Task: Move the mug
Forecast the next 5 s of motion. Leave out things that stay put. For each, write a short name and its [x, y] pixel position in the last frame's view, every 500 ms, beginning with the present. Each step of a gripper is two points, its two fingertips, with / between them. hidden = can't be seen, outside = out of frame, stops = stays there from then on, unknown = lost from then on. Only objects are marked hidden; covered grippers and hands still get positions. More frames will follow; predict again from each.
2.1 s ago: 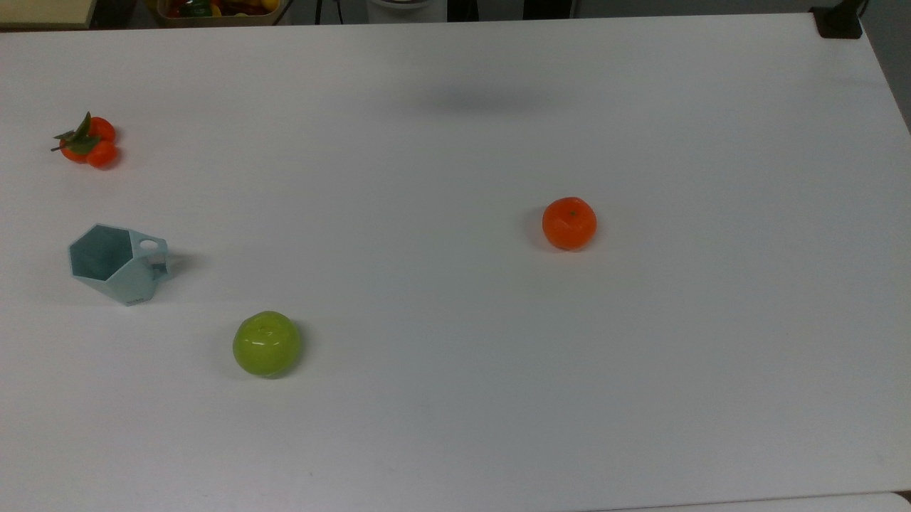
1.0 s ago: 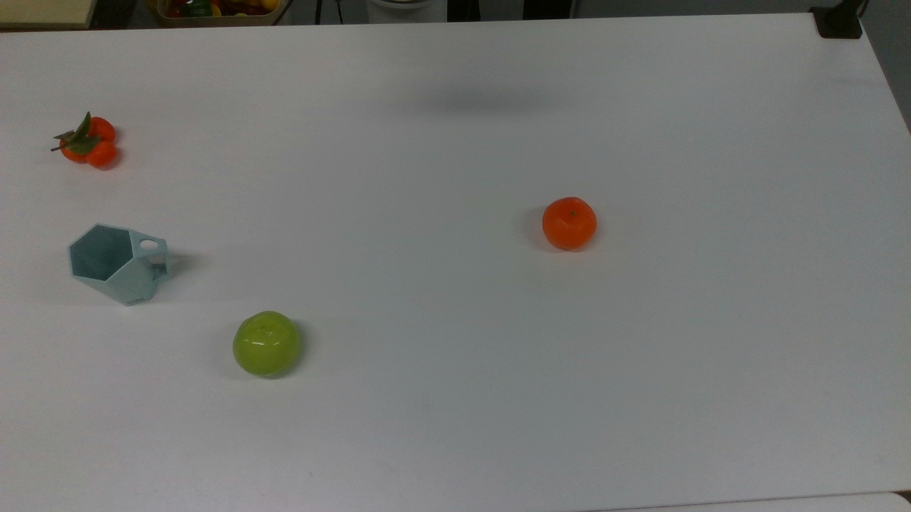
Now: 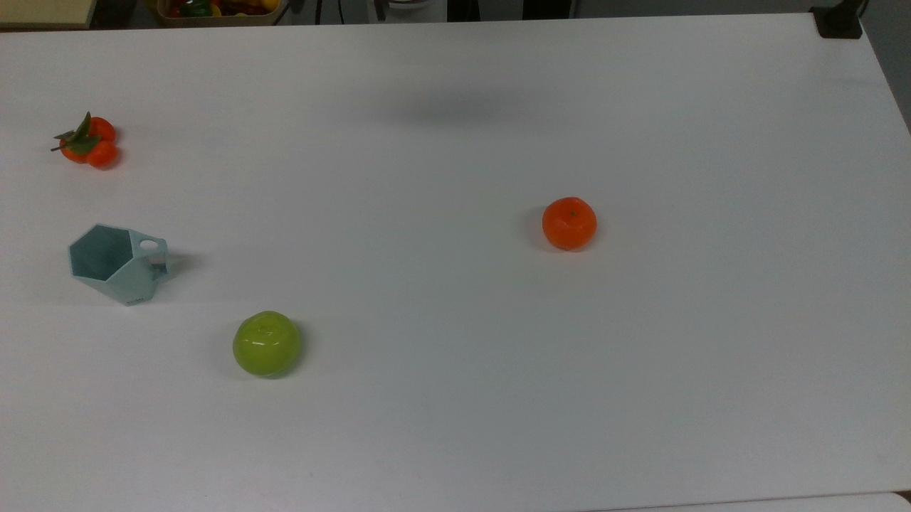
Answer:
light blue hexagonal mug: [120, 263] [120, 263] [120, 263] [120, 263] [120, 263] [120, 263] [119, 263] [114, 266] [112, 267] [109, 267] [88, 258]
gripper: [301, 9]/[379, 13] [235, 65]/[296, 92] [166, 138]/[209, 176] [151, 191]/[184, 232] [151, 218]/[178, 256] [155, 233]/[181, 269] [153, 241]/[173, 270] [159, 252]/[168, 265] [159, 253]/[167, 264] [156, 253]/[165, 264] [139, 247]/[148, 259]

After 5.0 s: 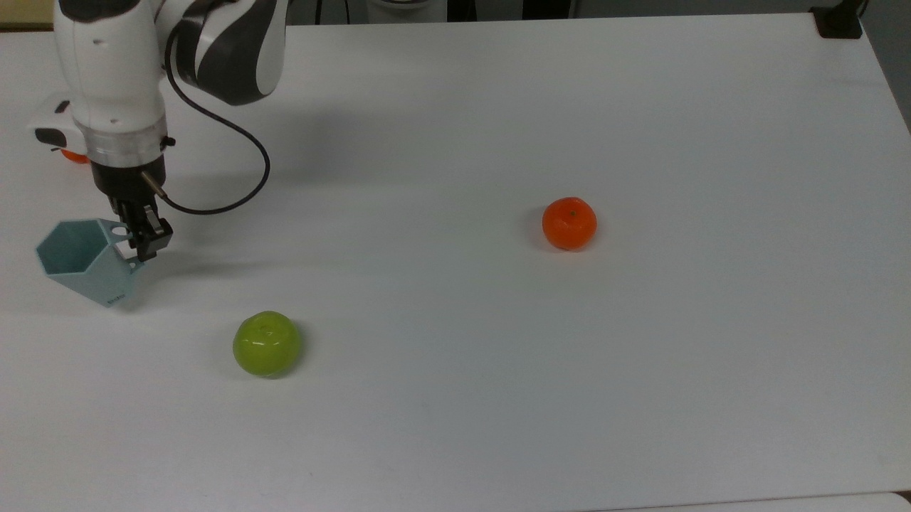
light blue hexagonal mug: [88, 260] [84, 226] [167, 162] [272, 132] [320, 112] [346, 109] [356, 121] [360, 131] stops
gripper: [142, 249]/[150, 260] [140, 213]/[150, 224] [213, 142]/[228, 151] [289, 104]/[309, 107] [325, 85]/[343, 84] [341, 85]/[358, 83] [349, 102]/[365, 99] [353, 112]/[368, 110] [355, 111]/[378, 108] [340, 108]/[392, 101] [333, 81]/[393, 74]

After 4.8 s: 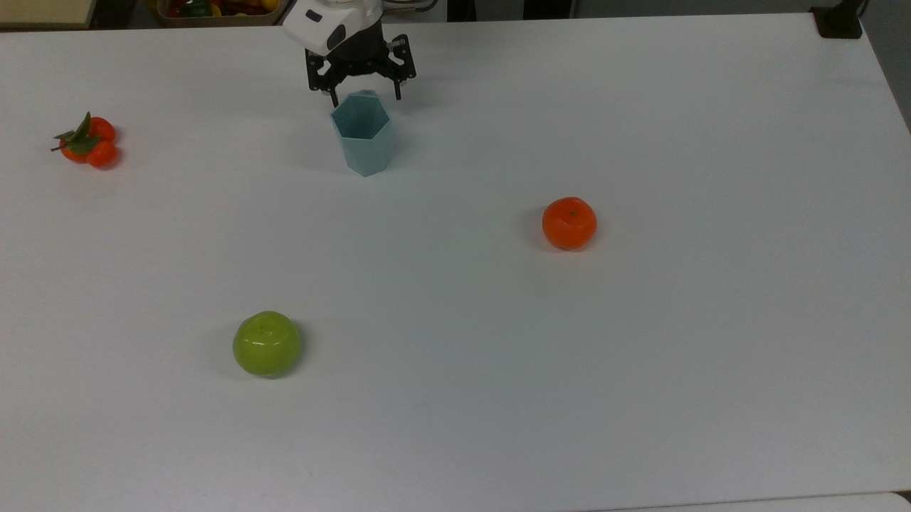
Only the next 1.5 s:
gripper: [338, 103]/[395, 96] [323, 25]/[393, 18] outside outside

